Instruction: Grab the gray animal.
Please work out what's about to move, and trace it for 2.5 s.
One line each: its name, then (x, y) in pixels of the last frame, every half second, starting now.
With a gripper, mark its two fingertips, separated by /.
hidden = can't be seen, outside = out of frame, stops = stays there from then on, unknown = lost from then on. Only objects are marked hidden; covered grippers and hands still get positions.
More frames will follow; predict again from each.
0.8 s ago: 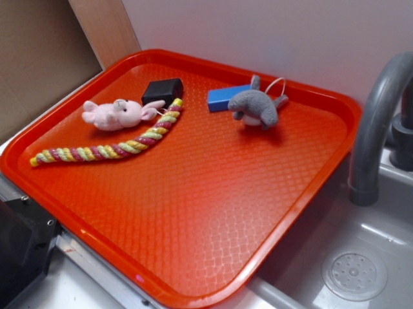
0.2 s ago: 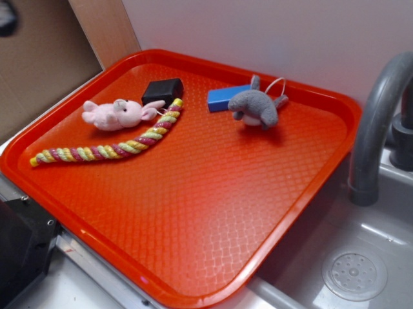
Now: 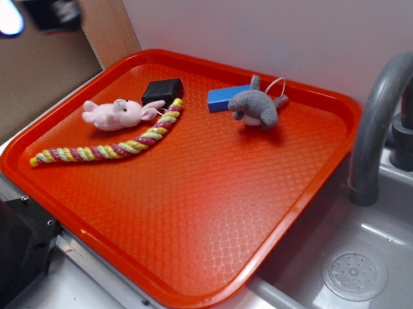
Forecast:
gray plush animal: (256, 106) (256, 106) (257, 106) (262, 107) (267, 108) (239, 87)
robot's right gripper: (16, 34)/(59, 32) (135, 49)/(189, 29) (210, 81)/(265, 70) (244, 112)/(296, 108) (250, 123)/(299, 122) (220, 84)/(265, 92)

